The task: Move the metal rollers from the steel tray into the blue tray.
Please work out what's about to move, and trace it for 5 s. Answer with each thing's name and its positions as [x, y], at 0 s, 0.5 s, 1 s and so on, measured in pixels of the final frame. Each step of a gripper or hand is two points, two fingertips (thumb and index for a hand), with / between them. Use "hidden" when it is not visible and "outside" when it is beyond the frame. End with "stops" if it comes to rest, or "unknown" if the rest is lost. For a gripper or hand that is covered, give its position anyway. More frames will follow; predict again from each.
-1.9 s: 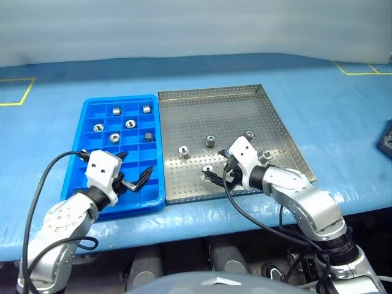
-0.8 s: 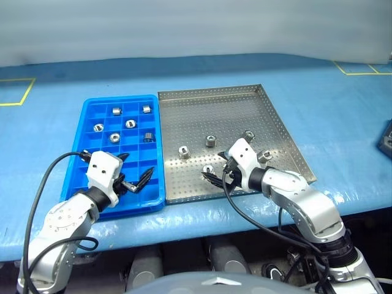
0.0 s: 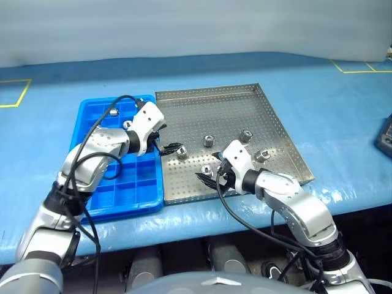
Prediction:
metal roller: [182, 153] [175, 153] [170, 154] [121, 143] hidden hidden [76, 164] [64, 173] [64, 174] hidden hidden
metal roller: [206, 171] [201, 171] [196, 170] hidden hidden [207, 170] [200, 170] [190, 170] [181, 136] [120, 140] hidden
metal roller: [209, 141] [202, 141] [197, 140] [206, 141] [211, 141] [210, 141] [201, 140] [189, 139] [189, 140] [204, 141] [209, 141]
metal roller: hidden hidden hidden hidden [233, 167] hidden [223, 165] [214, 163] [214, 164] [228, 167] hidden
metal roller: [246, 136] [239, 134] [233, 132] [242, 135] [247, 136] [247, 136] [237, 133] [224, 130] [224, 130] [240, 134] [246, 136]
metal roller: [262, 156] [256, 153] [251, 151] [259, 154] [264, 156] [264, 156] [254, 152] [242, 147] [241, 147] [257, 153] [262, 156]
left gripper: [166, 126]/[183, 145] [170, 139]/[181, 154] [173, 150]/[179, 162] [118, 139]/[130, 142] [85, 143]/[99, 141] [101, 118]/[130, 118] [172, 132]/[192, 147] [185, 158]/[197, 172] [176, 132]/[188, 142] [114, 137]/[128, 138] [110, 132]/[131, 133]
right gripper: [195, 173]/[211, 154] [193, 173]/[211, 154] [192, 173]/[210, 154] [181, 176]/[197, 155] [173, 178]/[188, 156] [181, 177]/[197, 156] [201, 176]/[219, 159] [206, 176]/[225, 160] [199, 175]/[219, 158] [179, 179]/[194, 156] [178, 179]/[193, 156]

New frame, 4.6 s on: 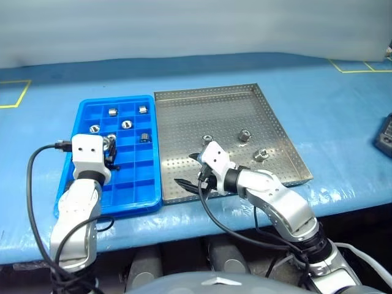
metal roller: hidden hidden hidden [74, 167] [60, 176] [62, 175] hidden [105, 148] [105, 148] hidden [76, 164]
metal roller: [105, 143] hidden hidden hidden [85, 191] [86, 188] [107, 175] [124, 165] [120, 167] hidden [95, 181]
metal roller: [208, 141] [209, 141] [211, 141] [198, 140] [185, 138] [178, 134] [117, 121] [91, 173] [98, 190] [89, 196] [74, 211]
metal roller: [231, 167] hidden hidden hidden [212, 164] [214, 164] [230, 167] hidden hidden hidden [225, 165]
metal roller: [244, 135] [246, 136] [248, 136] [234, 133] [222, 129] [224, 130] [243, 135] [263, 142] [263, 142] [254, 138] [236, 133]
metal roller: [261, 155] [263, 156] [265, 157] [251, 151] [240, 147] [241, 148] [260, 154] [279, 164] [279, 164] [270, 159] hidden
left gripper: [99, 140]/[114, 140] [113, 130]/[136, 131] [128, 119]/[157, 122] [161, 122]/[186, 127] [182, 131]/[198, 136] [173, 127]/[187, 132] [108, 119]/[129, 118] [82, 168]/[102, 166] [83, 168]/[114, 167] [121, 128]/[153, 132] [165, 134]/[192, 149]
right gripper: [174, 179]/[189, 156] [179, 179]/[195, 156] [185, 178]/[200, 156] [189, 176]/[207, 157] [189, 175]/[209, 157] [186, 175]/[205, 156] [170, 178]/[186, 154] [159, 185]/[170, 159] [160, 186]/[172, 159] [188, 154]/[208, 137] [216, 161]/[232, 152]

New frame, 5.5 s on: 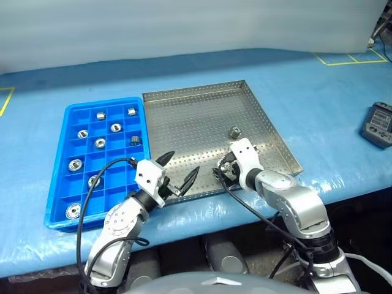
metal roller: [75, 165] [79, 163] [88, 157] [102, 150] [116, 143] [115, 143] [99, 151] [95, 153] stops
metal roller: [94, 182] [97, 179] [106, 174] [119, 168] [132, 162] [130, 162] hidden hidden hidden hidden hidden
metal roller: [73, 211] [76, 208] [84, 202] [96, 193] [108, 184] hidden [89, 197] stops
metal roller: [224, 165] [217, 157] [196, 141] [177, 142] [158, 143] [153, 147] [139, 152] [136, 153] stops
metal roller: [235, 132] [239, 133] [248, 137] [262, 142] [276, 147] [275, 146] [259, 139] hidden [223, 115] [211, 143] [211, 143]
metal roller: [252, 151] [256, 152] hidden hidden [293, 172] [290, 169] [276, 161] hidden hidden hidden [271, 158]
left gripper: [175, 151]/[199, 166] [168, 151]/[193, 165] [145, 148]/[174, 157] [123, 151]/[155, 156] [101, 154]/[136, 155] [112, 147]/[146, 148] [128, 141]/[159, 146] [132, 142]/[162, 146] stops
right gripper: [213, 169]/[227, 157] [208, 160]/[220, 150] [188, 144]/[199, 134] [169, 146]/[180, 135] [149, 147]/[161, 136] [163, 133]/[177, 121] [206, 131]/[226, 120] [232, 136]/[250, 126] [235, 137]/[254, 127] [233, 136]/[252, 127] [209, 129]/[232, 122]
white-gloved human hand: outside [370, 192]/[361, 176] [371, 194]/[363, 179] outside outside [367, 165]/[359, 160] [281, 125]/[275, 119] [254, 129]/[246, 123] [227, 122]/[217, 118] [222, 104]/[217, 102] [339, 168]/[341, 174]

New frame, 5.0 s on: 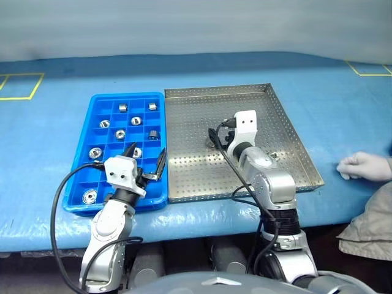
metal roller: [95, 153] [96, 152] [97, 152] [108, 146] [113, 144] [113, 144] [95, 153] [87, 158] [82, 162] [79, 163] [85, 160]
metal roller: hidden hidden hidden [125, 165] [129, 163] [129, 163] [114, 171] [107, 175] [102, 178] [100, 179] [105, 176]
metal roller: [89, 197] [90, 196] [91, 195] hidden [105, 185] [105, 185] [90, 197] [83, 203] [79, 207] [77, 208] [82, 204]
metal roller: [136, 153] [137, 152] [137, 152] [147, 149] [152, 148] [152, 148] [136, 153] [128, 156] [124, 158] [122, 159] [126, 156]
metal roller: [211, 143] [210, 142] [208, 142] [159, 138] [160, 155] [165, 162] [151, 166] [145, 169] [141, 170] [139, 171] [143, 169]
metal roller: [271, 158] [272, 158] [272, 159] [284, 165] [288, 167] [288, 167] hidden hidden [208, 146] [208, 147] [212, 148]
left gripper: [135, 142]/[165, 148] [135, 145]/[164, 151] [134, 147]/[163, 153] [108, 160]/[141, 162] [124, 171]/[155, 176] [143, 175]/[171, 186] [168, 166]/[192, 184] [173, 164]/[196, 184] [175, 165]/[197, 185] [175, 165]/[197, 185] [171, 165]/[193, 183]
right gripper: [209, 129]/[232, 122] [204, 139]/[220, 131] [200, 142]/[213, 134] [154, 145]/[167, 131] [156, 162]/[166, 149] [164, 159]/[175, 142] [226, 130]/[246, 121] [238, 139]/[257, 132] [242, 148]/[261, 140] [238, 149]/[258, 141] [208, 131]/[228, 124]
white-gloved human hand: [339, 168]/[341, 174] [343, 195]/[345, 191] [347, 209]/[349, 201] [358, 217]/[360, 212] [360, 219]/[366, 215] [359, 217]/[364, 214] [344, 192]/[347, 200] [295, 167]/[287, 168] [236, 156]/[225, 152] [286, 149]/[280, 142] [365, 202]/[367, 185]

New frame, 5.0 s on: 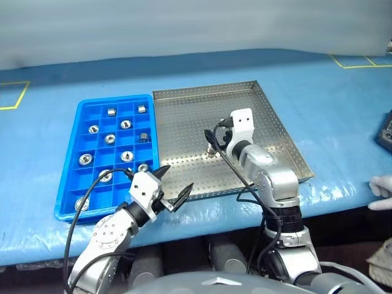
metal roller: [86, 159] [94, 154] [103, 150] [115, 144] [122, 141] [121, 141] [105, 148] [98, 152] [94, 154] [92, 155] [91, 155]
metal roller: [105, 176] [113, 171] [121, 167] [131, 163] [137, 160] [136, 160] [122, 167] [168, 145] [225, 119] hidden hidden
metal roller: [82, 204] [90, 197] [97, 192] [106, 185] [113, 181] [113, 181] hidden [92, 196] [89, 198] stops
metal roller: [127, 156] [135, 153] [142, 151] [152, 148] [159, 146] [158, 147] [144, 150] hidden hidden hidden hidden
metal roller: [143, 168] [150, 166] hidden hidden hidden hidden [159, 164] [153, 165] [150, 166] stops
metal roller: [213, 148] [218, 148] [200, 151] [168, 155] [154, 173] [153, 180] [140, 185] hidden hidden hidden hidden
left gripper: [170, 165]/[193, 183] [166, 168]/[190, 185] [149, 174]/[176, 187] [125, 183]/[156, 190] [115, 189]/[149, 194] [121, 182]/[154, 190] [132, 163]/[161, 178] [137, 163]/[164, 178] [141, 164]/[167, 179] stops
right gripper: [205, 130]/[226, 123] [207, 144]/[223, 137] [190, 155]/[203, 145] [158, 161]/[171, 148] [144, 180]/[158, 165] [145, 184]/[159, 161] [175, 171]/[189, 149] [182, 172]/[198, 153] [185, 171]/[201, 153] stops
white-gloved human hand: [369, 206]/[372, 189] [368, 219]/[377, 191] outside outside outside [353, 179]/[349, 172] [149, 131]/[142, 126] [184, 123]/[172, 117] [231, 103]/[216, 97] [351, 145]/[330, 125] [368, 183]/[351, 159]

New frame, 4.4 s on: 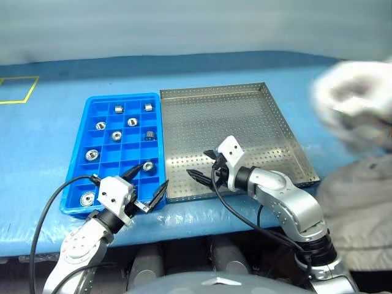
metal roller: [92, 155] [91, 155] [91, 155] [90, 156] [90, 156] [90, 156] [92, 155] [97, 153] [104, 149] [112, 145] [118, 143]
metal roller: hidden hidden [258, 148] [258, 148] [257, 147] [257, 147] [258, 147] [262, 150] [271, 154] [279, 158] [284, 160]
metal roller: [88, 199] [87, 199] [87, 200] [86, 200] [86, 200] [86, 200] [87, 199] [91, 196] [98, 191] [104, 186] [109, 183]
metal roller: hidden hidden hidden hidden [214, 153] [215, 153] [215, 154] [212, 155] [186, 147] [161, 139] [146, 137]
metal roller: [148, 167] [148, 167] [148, 167] [147, 167] [147, 167] [147, 167] [148, 166] [152, 166] [158, 164] [164, 162] [167, 161]
metal roller: hidden hidden hidden hidden hidden hidden hidden [133, 188] [139, 186] [145, 183] [148, 182]
left gripper: [143, 164]/[168, 179] [143, 163]/[169, 179] [144, 163]/[169, 178] [144, 163]/[170, 179] [144, 163]/[169, 179] [143, 162]/[169, 178] [141, 163]/[167, 178] [136, 168]/[164, 182] [126, 172]/[157, 183] [116, 176]/[149, 185] [111, 173]/[144, 180]
right gripper: [186, 170]/[203, 153] [187, 170]/[204, 153] [188, 170]/[205, 153] [188, 170]/[205, 153] [187, 171]/[205, 153] [186, 163]/[205, 147] [191, 147]/[210, 138] [199, 152]/[217, 145] [176, 148]/[192, 139] [153, 145]/[167, 133] [147, 143]/[160, 130]
white-gloved human hand: [346, 135]/[325, 116] [363, 173]/[346, 150] [380, 210]/[366, 184] [366, 207]/[355, 187] [308, 172]/[301, 165] [362, 197]/[359, 191] [373, 210]/[382, 199] [371, 218]/[384, 203] outside outside outside

